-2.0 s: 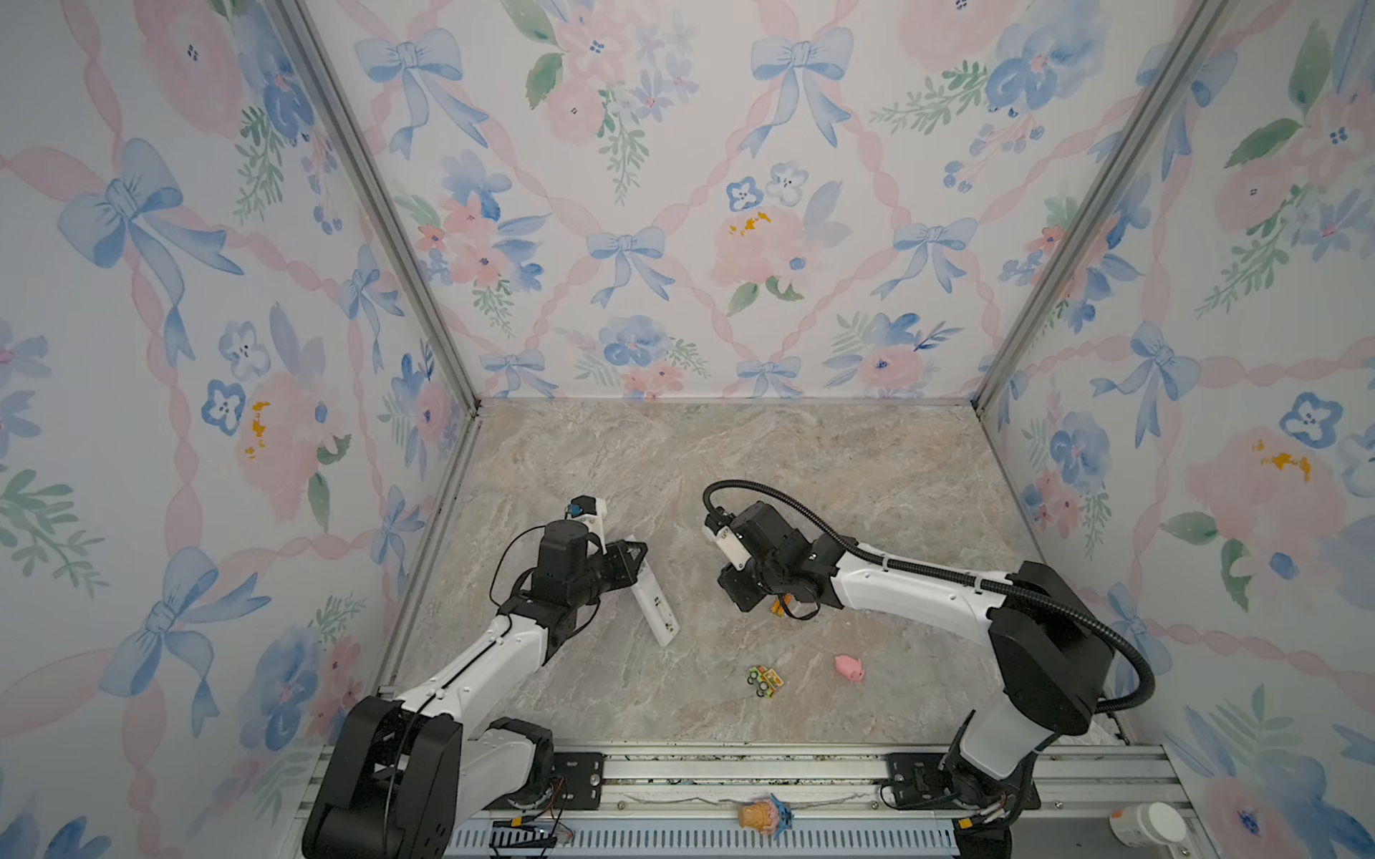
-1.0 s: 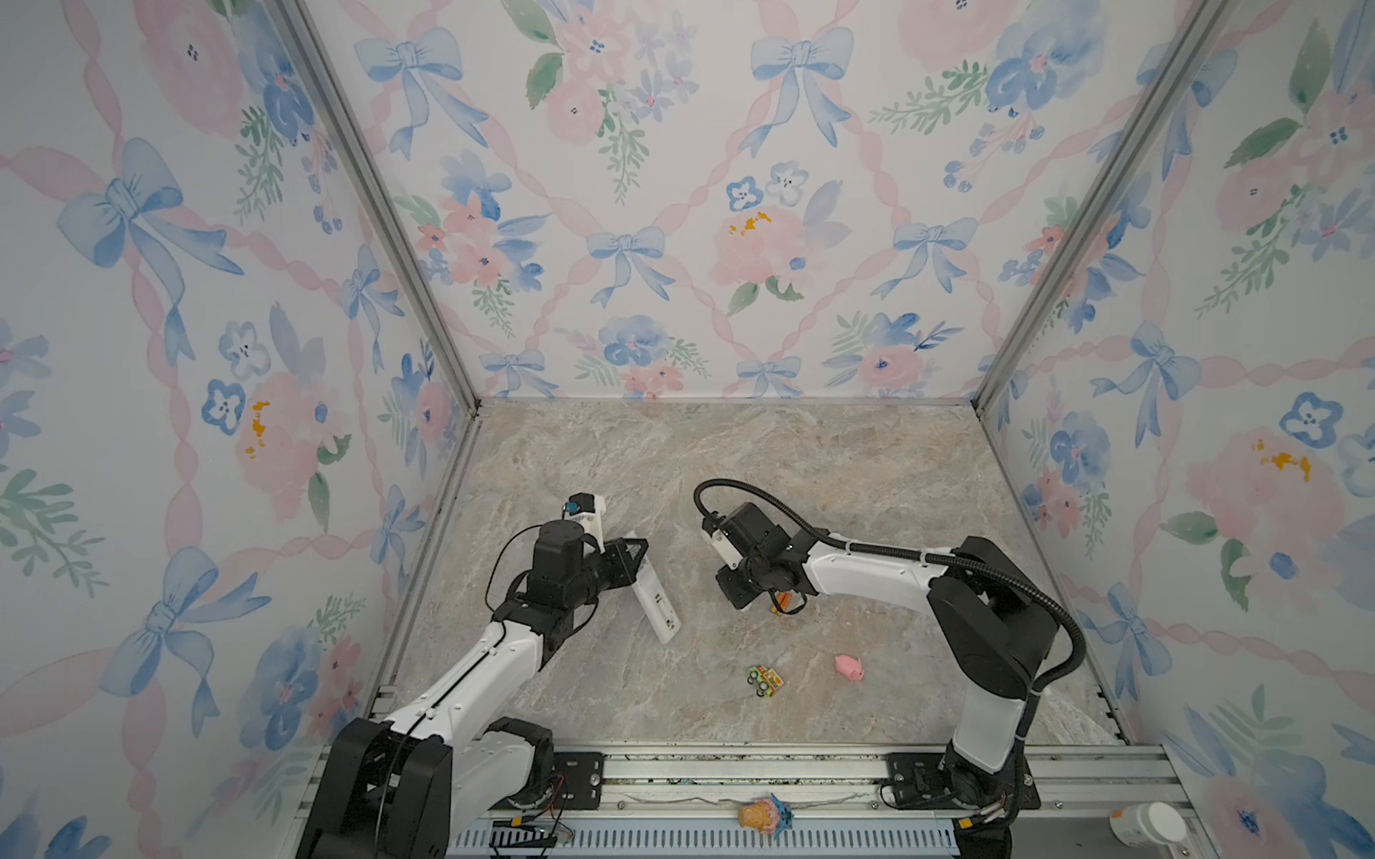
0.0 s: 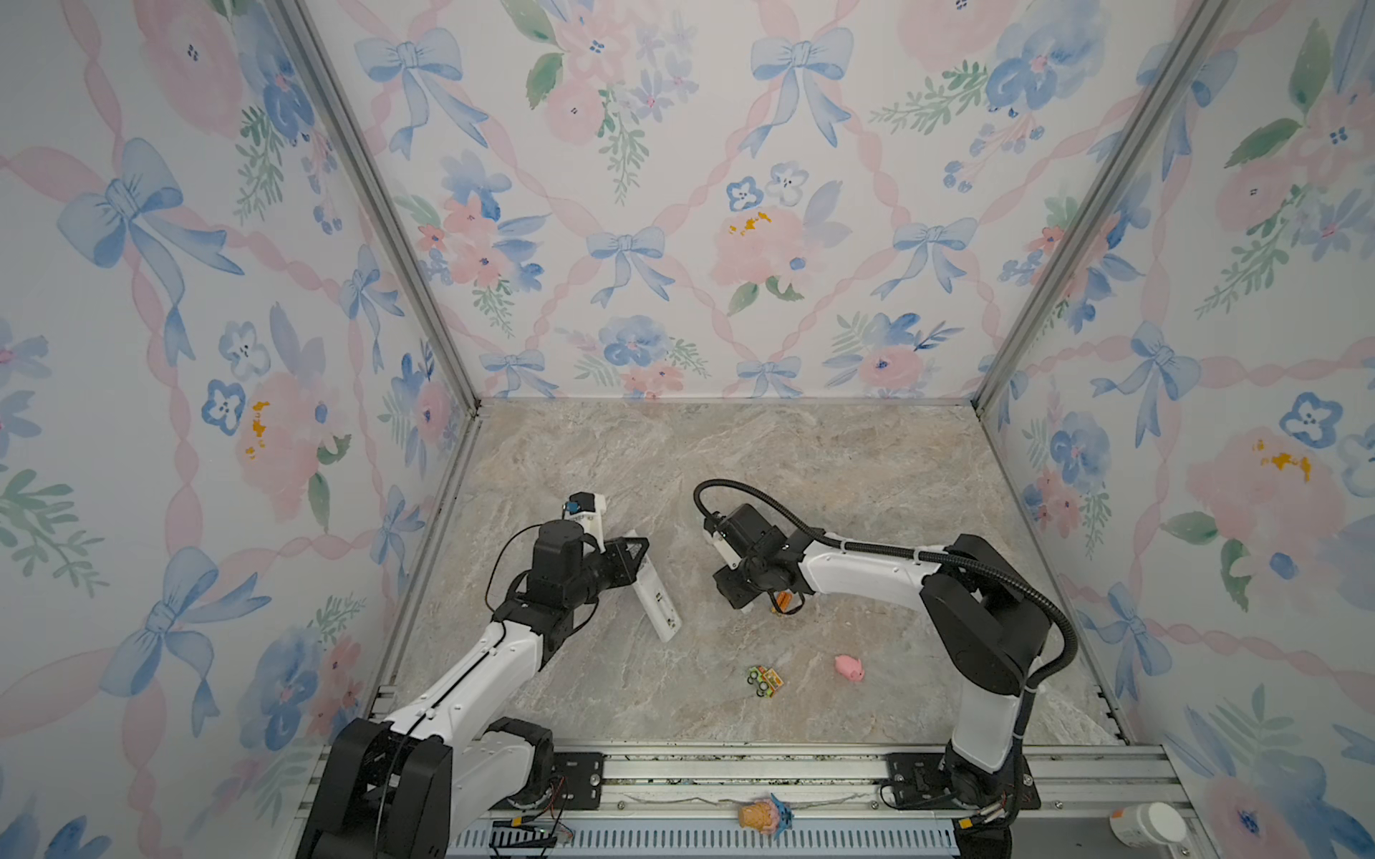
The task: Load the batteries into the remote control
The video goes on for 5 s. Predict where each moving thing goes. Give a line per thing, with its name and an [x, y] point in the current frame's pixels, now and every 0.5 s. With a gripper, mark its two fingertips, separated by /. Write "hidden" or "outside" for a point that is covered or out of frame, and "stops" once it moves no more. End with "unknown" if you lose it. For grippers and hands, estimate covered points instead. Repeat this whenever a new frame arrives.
robot's right gripper: [720, 588]/[741, 573] [724, 574]/[753, 555] [758, 585]/[796, 569] [780, 596]/[814, 587] [777, 597]/[802, 591] [780, 599]/[801, 594] [781, 601]/[801, 596] [785, 599]/[800, 596] [782, 604]/[804, 598] [785, 610]/[802, 606] [788, 610]/[797, 608]

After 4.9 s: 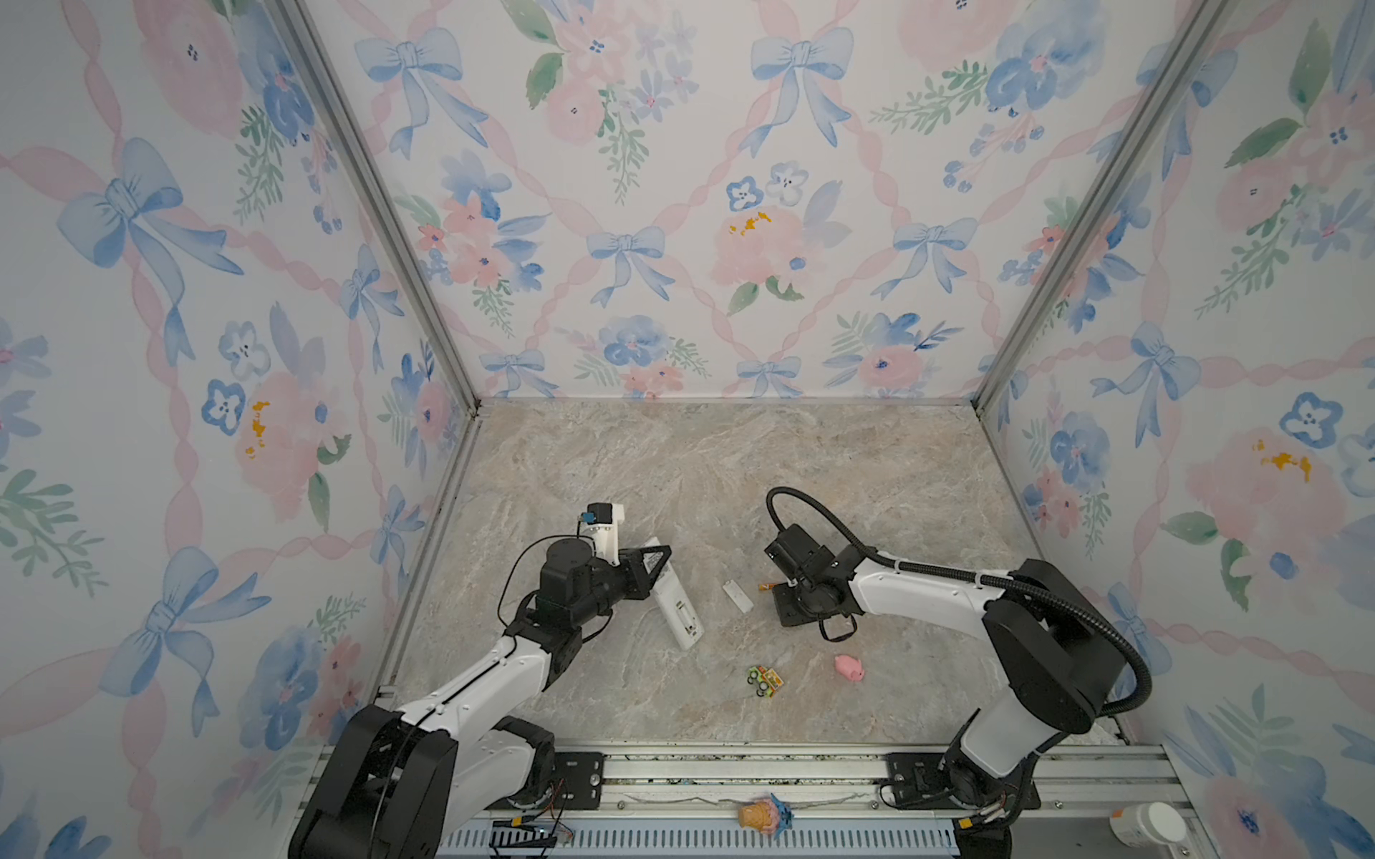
white remote control: [673, 595] [681, 599] [690, 603] [698, 608] [696, 608] [696, 608] [694, 609] [694, 608] [688, 603] [679, 597] [677, 595]
robot's left gripper: [662, 551]/[668, 551] [684, 557]/[689, 560] [693, 563]/[698, 566] [694, 563]/[698, 567] [693, 564]/[697, 568] [692, 564]/[697, 567] [690, 566]/[695, 569] [690, 565]/[695, 568] [687, 563]/[692, 565] [668, 556]/[672, 557] [662, 552]/[667, 553]
robot's right gripper: [788, 610]/[798, 608] [788, 610]/[796, 608] [785, 611]/[794, 609] [780, 613]/[794, 608] [778, 611]/[791, 607] [778, 609]/[789, 605] [774, 604]/[784, 601] [775, 602]/[781, 600] [771, 607]/[775, 606] [781, 620]/[785, 618] [762, 590]/[765, 588]

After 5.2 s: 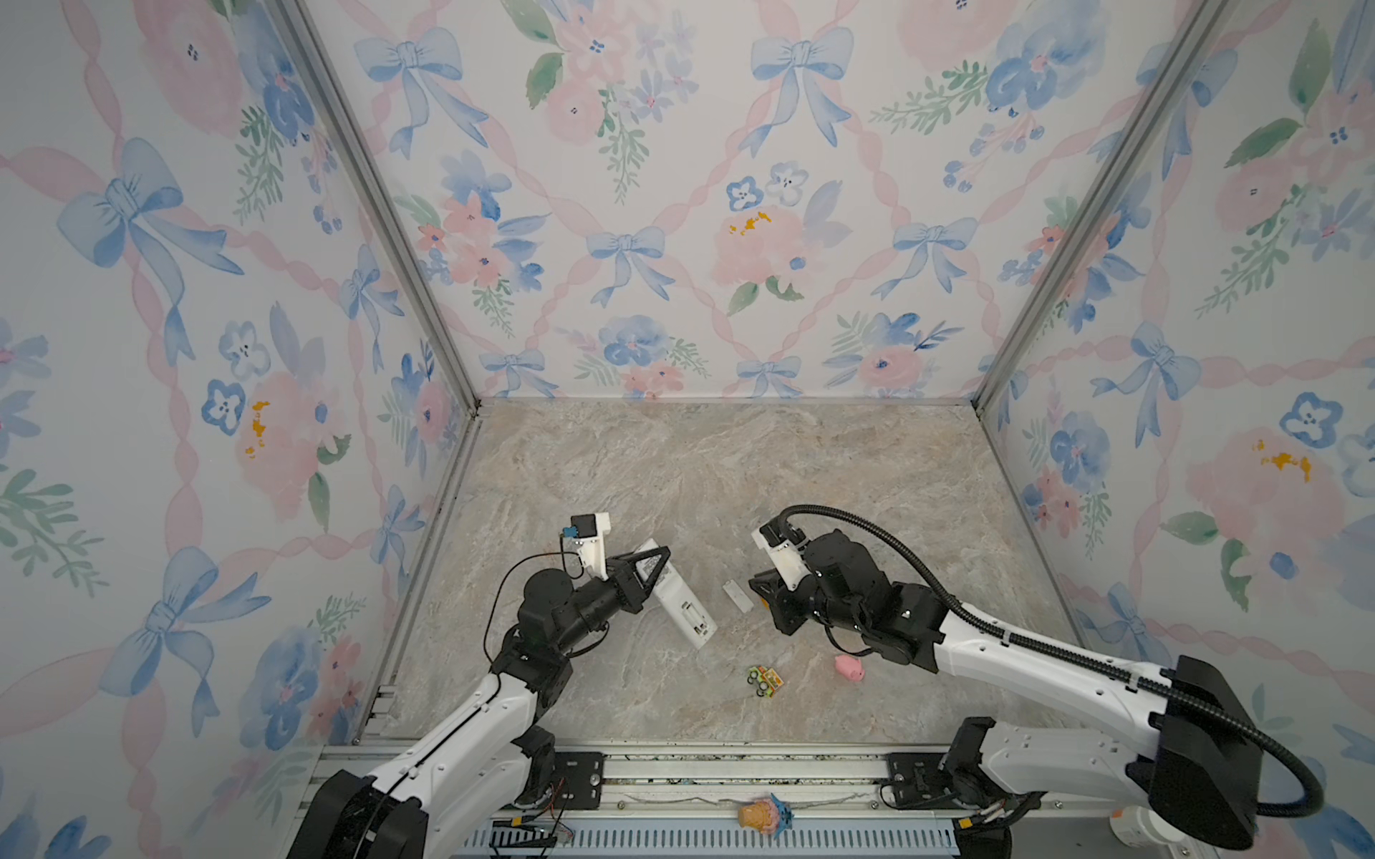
orange battery: [763, 601] [736, 595] [723, 590] [709, 596] [699, 601] stops
robot's right gripper: [751, 584]/[754, 581] [723, 583]/[725, 580] [707, 576]/[709, 572] [693, 581]/[695, 577] [683, 587]/[685, 583] stops

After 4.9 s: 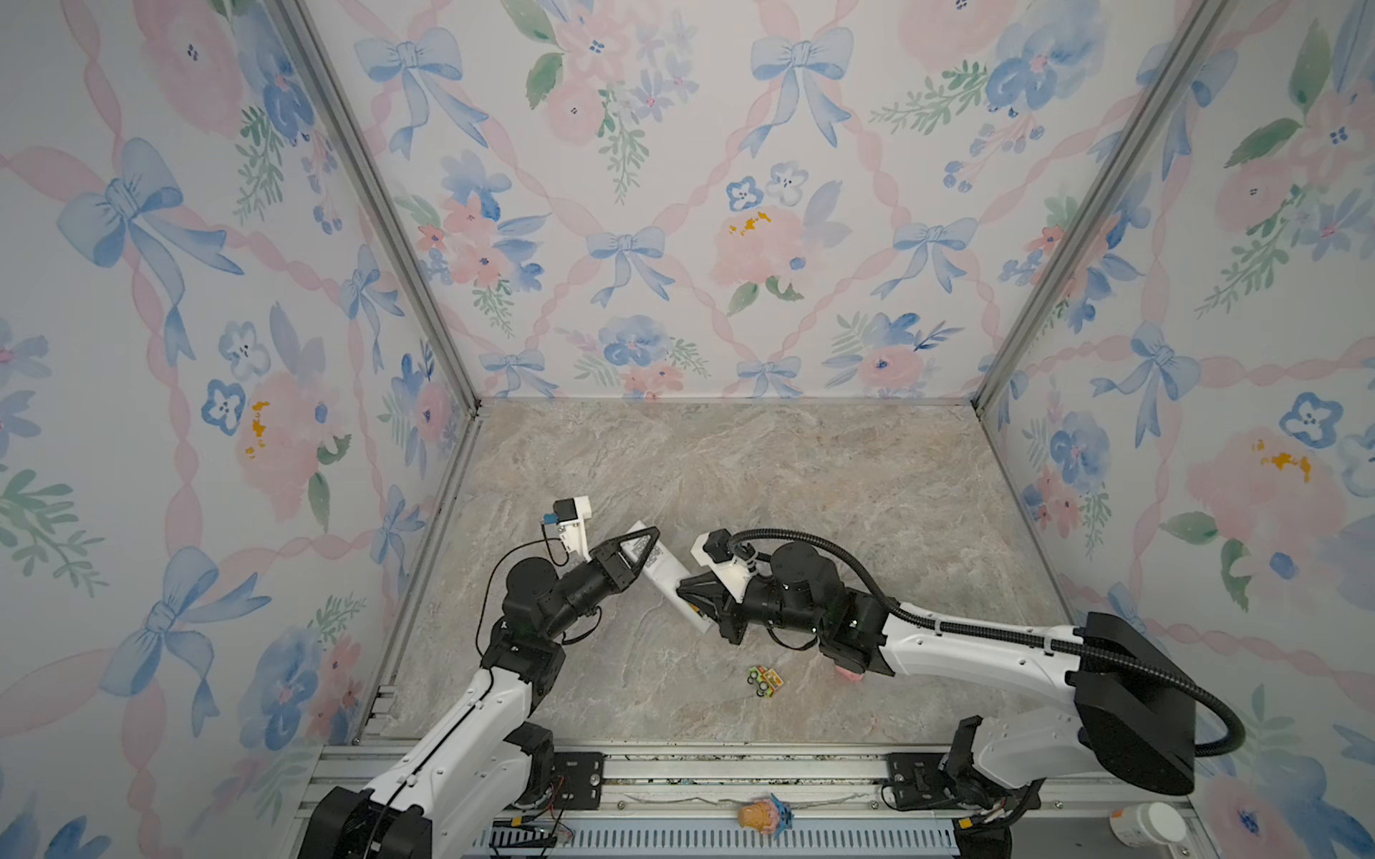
robot's left gripper: [653, 534]/[656, 533] [652, 533]/[655, 531] [651, 531]/[654, 530] [650, 532]/[653, 530] [648, 531]/[651, 529] [644, 535]/[648, 534] [643, 538]/[648, 536] [643, 545]/[647, 543] [650, 562]/[656, 560] [655, 546]/[662, 546] [663, 549]/[671, 548]
robot's right gripper: [678, 593]/[680, 587] [676, 596]/[680, 588] [680, 594]/[683, 587] [688, 600]/[692, 592] [690, 599]/[693, 591] [685, 601]/[690, 590] [686, 599]/[691, 588] [686, 609]/[692, 595] stops

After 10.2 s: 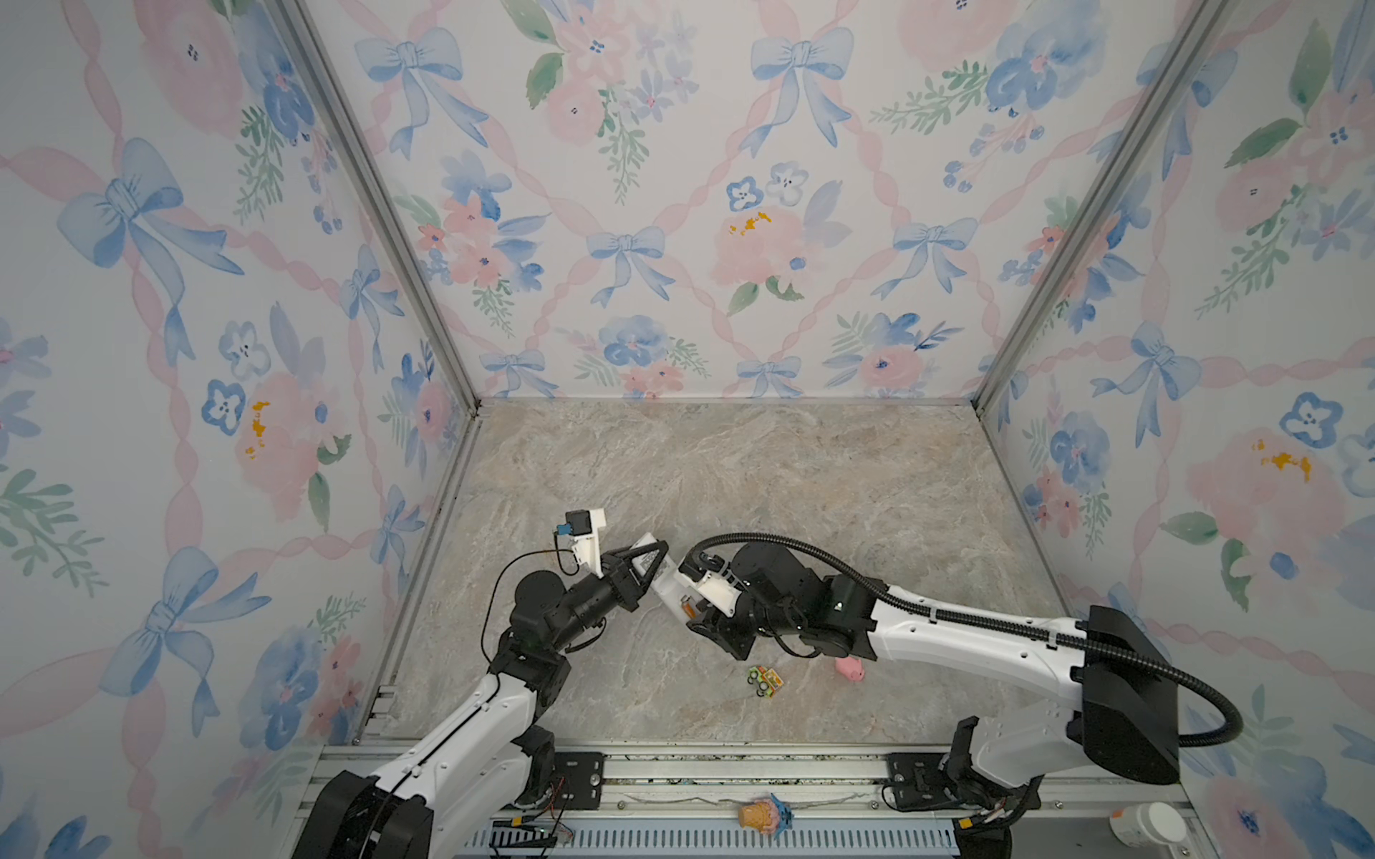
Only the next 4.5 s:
robot's right gripper: [689, 627]/[698, 610] [713, 625]/[721, 598] [718, 630]/[719, 598] [707, 635]/[703, 610] [704, 635]/[701, 617] [701, 633]/[697, 616] stops

